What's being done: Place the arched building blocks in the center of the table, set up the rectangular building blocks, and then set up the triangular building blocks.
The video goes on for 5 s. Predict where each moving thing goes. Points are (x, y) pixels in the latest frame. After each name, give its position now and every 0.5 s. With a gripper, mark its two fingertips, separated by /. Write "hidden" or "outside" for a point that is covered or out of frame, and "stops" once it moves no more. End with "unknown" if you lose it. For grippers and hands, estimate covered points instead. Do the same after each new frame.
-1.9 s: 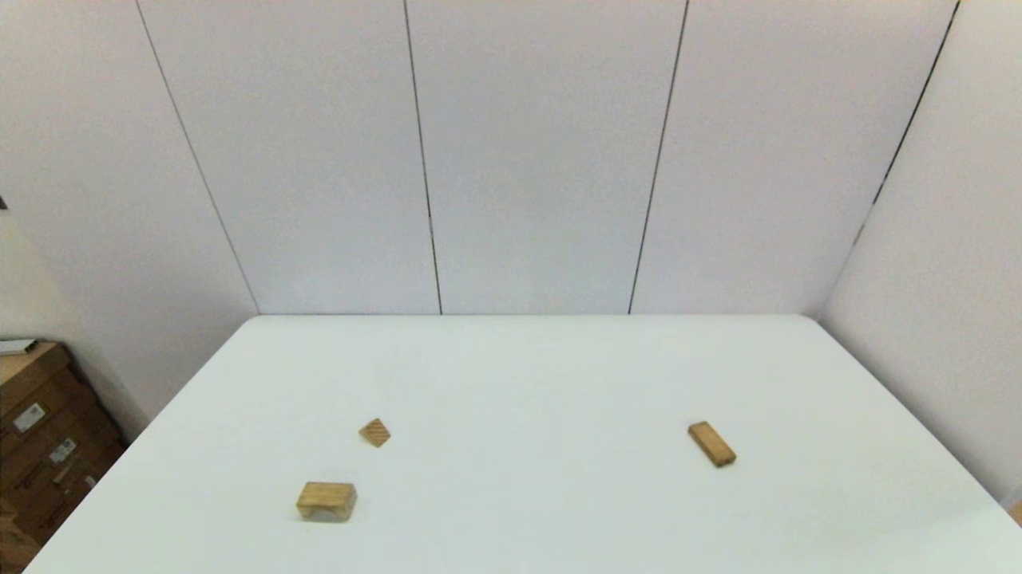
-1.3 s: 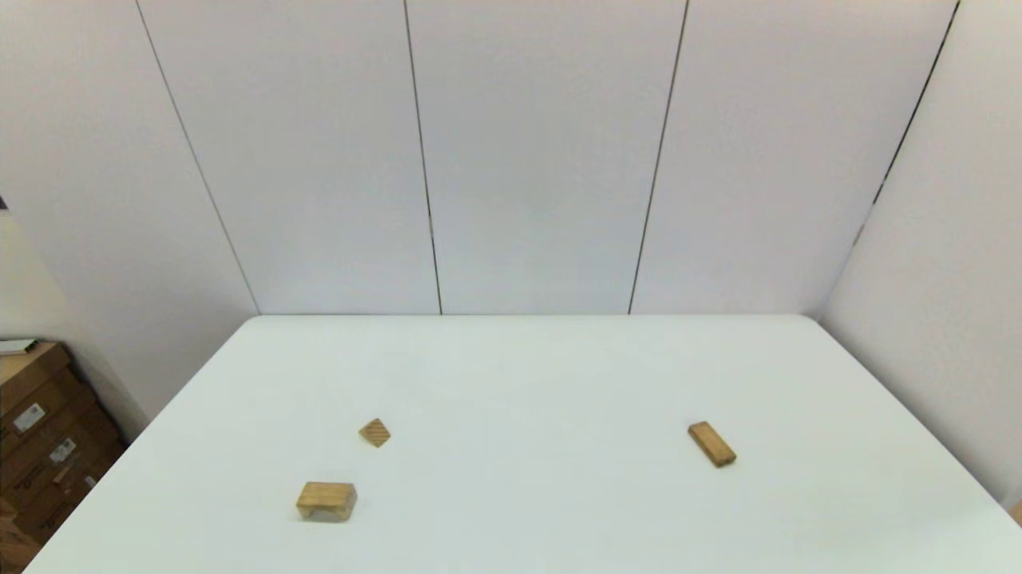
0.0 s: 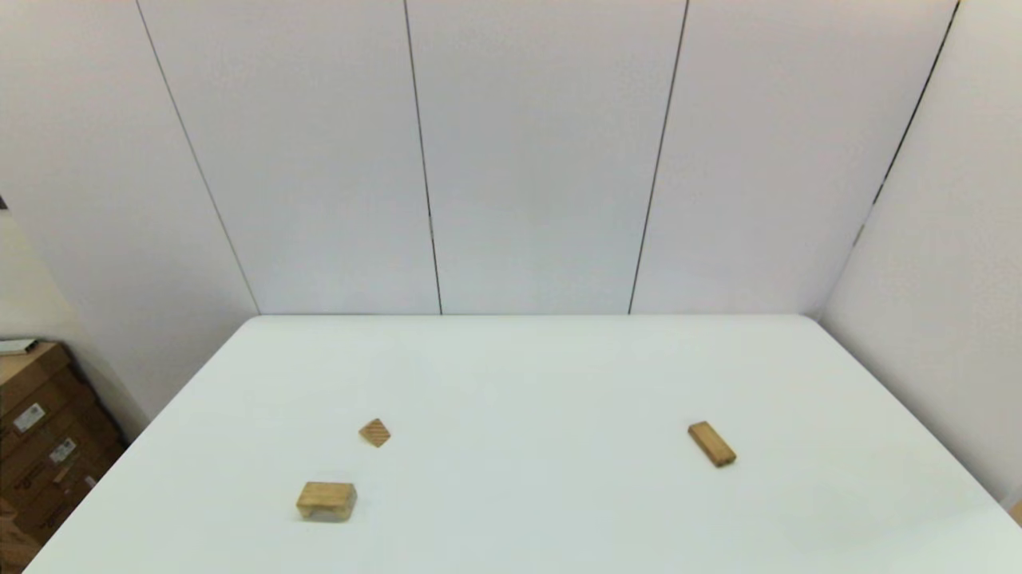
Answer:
robot's left gripper: outside outside/(90, 452) (124, 331)/(217, 342) (212, 354)/(286, 365) (248, 421)/(289, 473) (284, 438)/(286, 514) (316, 452)/(304, 528) (328, 460)/(313, 533) (333, 468)/(312, 542) (336, 467)/(316, 540) (335, 480)/(324, 524)

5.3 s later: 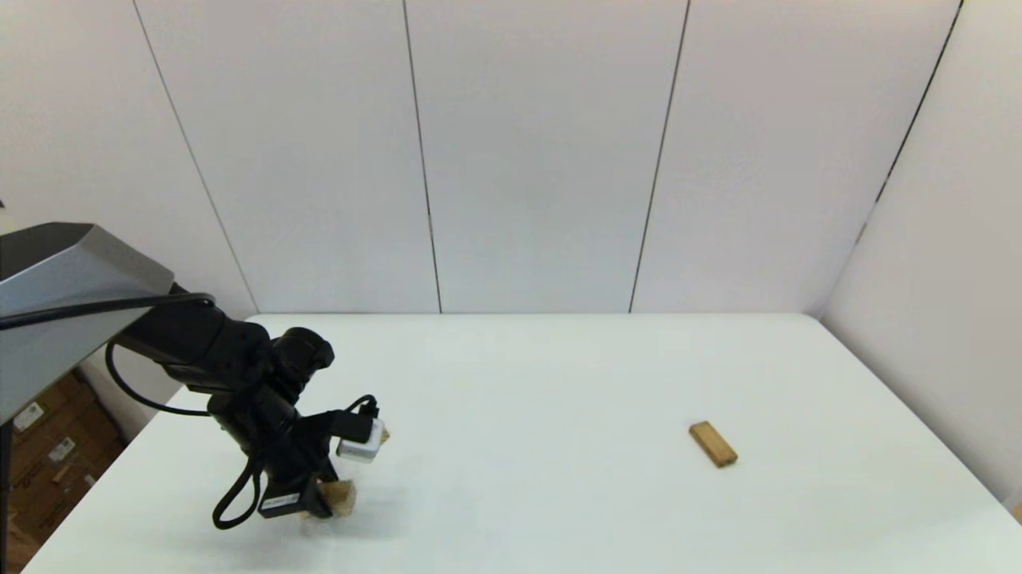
wooden arch block: (327, 501) (349, 490) (403, 470) (454, 461) (480, 468) (506, 475) (519, 478) stops
robot's left gripper: (334, 490)/(329, 510) (351, 484)/(345, 503) (415, 460)/(411, 480) (472, 450)/(469, 469) (508, 459)/(508, 479) (513, 470)/(513, 488) (526, 471)/(526, 489) (532, 474)/(531, 492) (532, 471)/(531, 489) (530, 468)/(529, 486) (530, 456)/(528, 498)

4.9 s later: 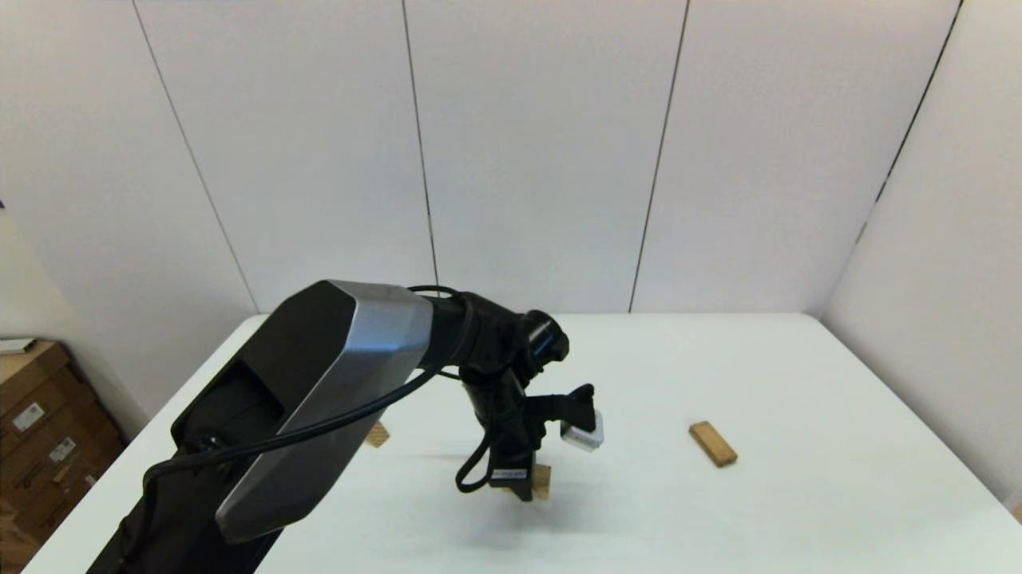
robot's left gripper: (530, 459)/(528, 494) (525, 434)/(525, 490) (475, 363)/(483, 424) (345, 284)/(369, 351) (121, 351)/(155, 455) outside outside outside outside outside outside

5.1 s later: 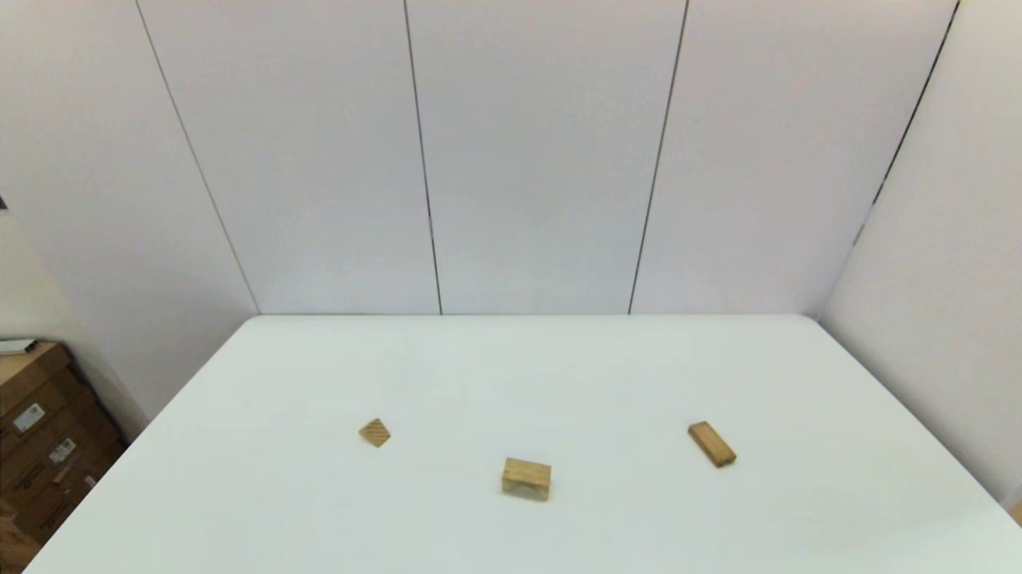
robot's right gripper: outside outside outside outside outside outside (963, 371)/outside (812, 343)/(894, 335) (748, 385)/(813, 372) (717, 411)/(779, 399) (703, 436)/(762, 423)

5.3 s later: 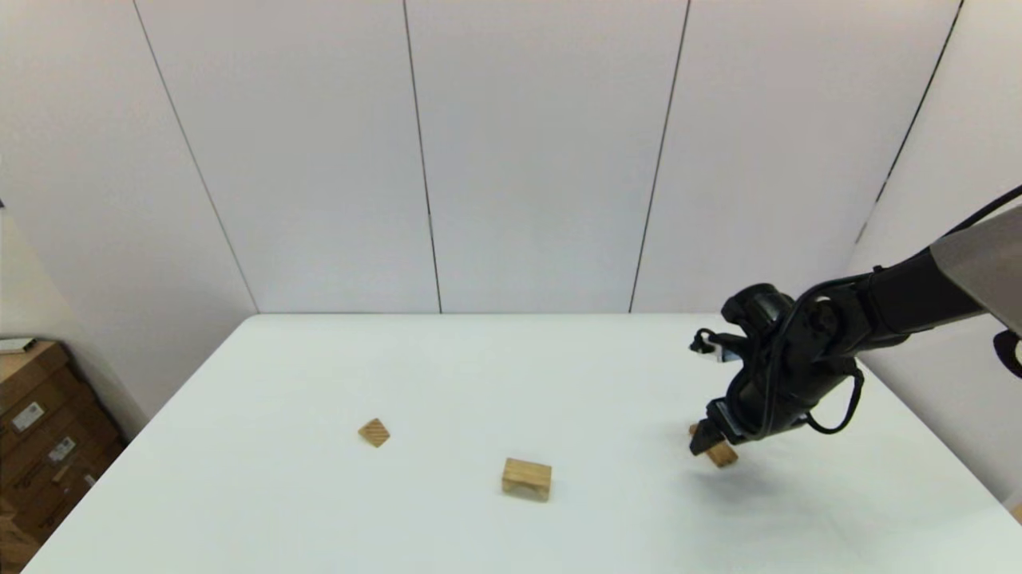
flat rectangular wooden block: (712, 443) (712, 443) (712, 443) (712, 443) (712, 443) (712, 443) (709, 445) (707, 438) (690, 414) (643, 403) (591, 424)
robot's right gripper: (697, 450)/(753, 433) (686, 451)/(741, 434) (683, 450)/(736, 431) (685, 452)/(738, 431) (688, 453)/(740, 432) (685, 457)/(737, 436) (695, 451)/(722, 440) (702, 446)/(714, 441) (694, 413)/(705, 408) (639, 397)/(650, 389) (591, 427)/(600, 414)

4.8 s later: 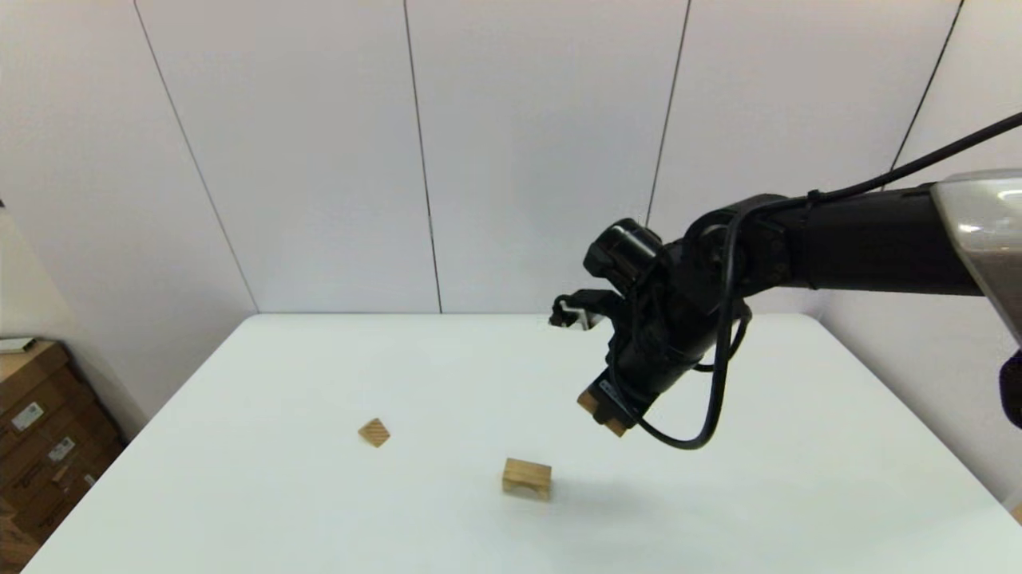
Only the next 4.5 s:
flat rectangular wooden block: (604, 413) (583, 446) (568, 470) (553, 487) (544, 493) (541, 496) (535, 498) (530, 483) (531, 473) (529, 470)
robot's right gripper: (604, 413)/(614, 402) (578, 448)/(585, 434) (568, 482)/(571, 465) (553, 492)/(556, 475) (542, 502)/(544, 484) (542, 503)/(544, 485) (538, 503)/(539, 485) (529, 489)/(531, 472) (534, 481)/(536, 465) (528, 476)/(530, 460)

